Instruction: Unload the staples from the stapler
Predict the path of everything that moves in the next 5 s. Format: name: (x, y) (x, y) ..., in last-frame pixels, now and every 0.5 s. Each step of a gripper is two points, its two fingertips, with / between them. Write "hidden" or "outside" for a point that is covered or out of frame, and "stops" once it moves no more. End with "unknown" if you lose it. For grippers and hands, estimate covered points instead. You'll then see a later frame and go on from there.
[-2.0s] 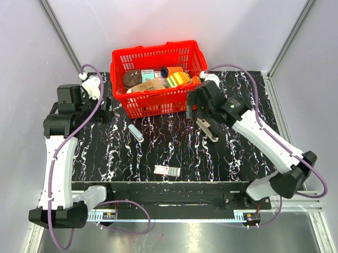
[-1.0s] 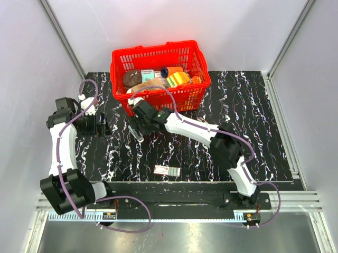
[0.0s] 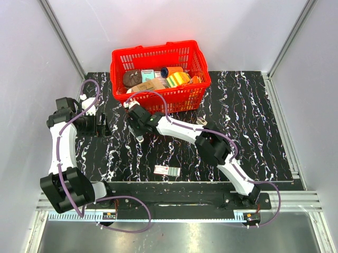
light blue stapler: (136, 133) hidden (134, 134) (124, 126) (122, 126) (121, 128) (129, 135) (136, 144) (140, 146) (137, 138) (138, 145)
left gripper: (110, 134)/(105, 116) (110, 139)/(105, 121) (110, 141)/(105, 122) (122, 147)/(117, 128) (125, 144)/(119, 128) (123, 143)/(119, 129) (128, 146)/(126, 134) (134, 151)/(132, 140) (140, 151)/(138, 142) (132, 154)/(131, 139) (118, 137)/(113, 122)
right gripper: (136, 137)/(130, 127) (137, 139)/(132, 131) (137, 141)/(134, 131) (128, 133)/(126, 127) (125, 135)/(124, 130) (124, 137)/(124, 132) (131, 147)/(131, 142) (139, 157)/(139, 151) (146, 157)/(144, 150) (143, 148)/(142, 137) (142, 152)/(135, 140)

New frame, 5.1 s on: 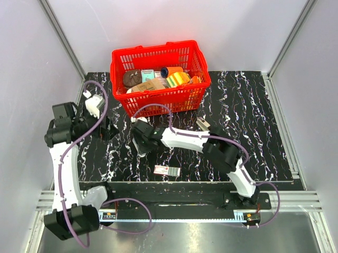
beige and black stapler: (207, 130) (207, 130) (207, 130) (207, 130) (207, 130) (204, 130) (192, 130) (185, 130) (178, 132) (177, 132) (183, 133)
left gripper: (116, 134)/(110, 120) (117, 134)/(110, 119) (117, 134)/(110, 118) (127, 140)/(122, 124) (129, 140)/(124, 124) (138, 145)/(137, 128) (155, 150)/(157, 134) (162, 151)/(164, 135) (168, 152)/(170, 136) (170, 148)/(173, 135) (173, 139)/(177, 130)
right gripper: (142, 152)/(134, 141) (138, 153)/(129, 141) (151, 146)/(145, 130) (203, 132)/(212, 128) (203, 131)/(212, 128) (203, 133)/(208, 130) (193, 138)/(194, 130) (187, 138)/(186, 131) (180, 141)/(179, 135) (179, 142)/(178, 137) (183, 149)/(181, 143)

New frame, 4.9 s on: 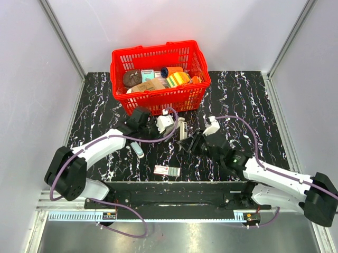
beige and black stapler: (183, 133) (183, 136) (188, 133) (206, 132) (204, 135) (203, 137) stops
left gripper: (173, 139)/(177, 130) (174, 138)/(177, 130) (177, 135)/(180, 127) (158, 139)/(163, 128) (135, 140)/(142, 129) (127, 144)/(133, 132) (119, 144)/(125, 132) (114, 144)/(121, 132) (113, 145)/(120, 133) stops
right gripper: (183, 147)/(180, 142) (185, 154)/(183, 150) (190, 148)/(188, 143) (208, 140)/(207, 133) (202, 138)/(206, 134) (198, 135)/(206, 133) (166, 147)/(165, 138) (153, 153)/(147, 140) (153, 153)/(148, 141) (154, 152)/(149, 142) (157, 152)/(153, 145)

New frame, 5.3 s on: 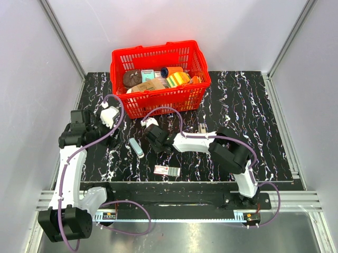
left gripper: (112, 147)/(119, 135) (117, 149)/(123, 136) (120, 151)/(127, 138) (121, 153)/(128, 141) (121, 153)/(128, 141) (121, 153)/(128, 141) (123, 153)/(130, 141) (126, 152)/(134, 141) (133, 152)/(141, 141) (152, 151)/(160, 143) (160, 149)/(168, 145)
right gripper: (158, 151)/(155, 147) (166, 155)/(163, 152) (174, 163)/(171, 161) (174, 170)/(172, 168) (174, 171)/(171, 169) (174, 172)/(170, 170) (174, 163)/(170, 161) (174, 153)/(170, 150) (181, 144)/(176, 140) (199, 140)/(195, 134) (204, 136)/(201, 129)

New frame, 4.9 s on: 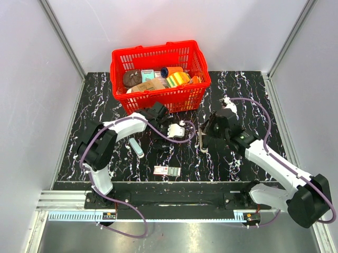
small staple strip: (164, 144) hidden hidden hidden hidden hidden (163, 102) (164, 103) (165, 105) (166, 107) hidden
left gripper: (160, 150)/(168, 145) (162, 147)/(170, 144) (162, 146)/(168, 144) (163, 145)/(166, 144) (163, 136)/(166, 135) (163, 119)/(165, 118) (164, 103)/(164, 101) (164, 99)/(164, 97) (163, 99)/(164, 97) (163, 100)/(164, 96) (157, 109)/(159, 105)
right gripper: (204, 137)/(201, 129) (206, 135)/(203, 128) (207, 135)/(204, 128) (208, 135)/(205, 129) (202, 131)/(199, 125) (187, 120)/(185, 116) (172, 110)/(171, 107) (168, 108)/(167, 105) (167, 109)/(166, 107) (167, 110)/(166, 109) (169, 129)/(168, 128)

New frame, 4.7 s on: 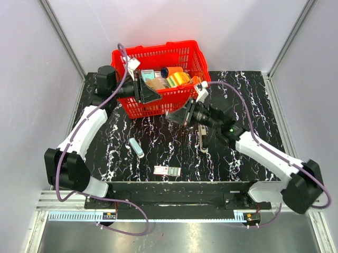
small staple strip: (167, 114) hidden hidden hidden hidden hidden hidden hidden hidden (176, 172) hidden
left gripper: (161, 99)/(161, 95) (155, 116)/(157, 112) (149, 134)/(154, 128) (145, 145)/(151, 139) (146, 145)/(151, 139) (146, 145)/(152, 139) (146, 145)/(152, 139) (146, 145)/(152, 139) (146, 148)/(152, 142) (146, 165)/(152, 161) (151, 169)/(154, 166)
right gripper: (167, 117)/(166, 115) (170, 137)/(169, 136) (173, 158)/(171, 156) (175, 172)/(172, 170) (177, 172)/(173, 170) (179, 172)/(173, 170) (179, 172)/(174, 169) (179, 171)/(174, 169) (180, 171)/(176, 169) (186, 170)/(185, 168) (182, 171)/(181, 169)

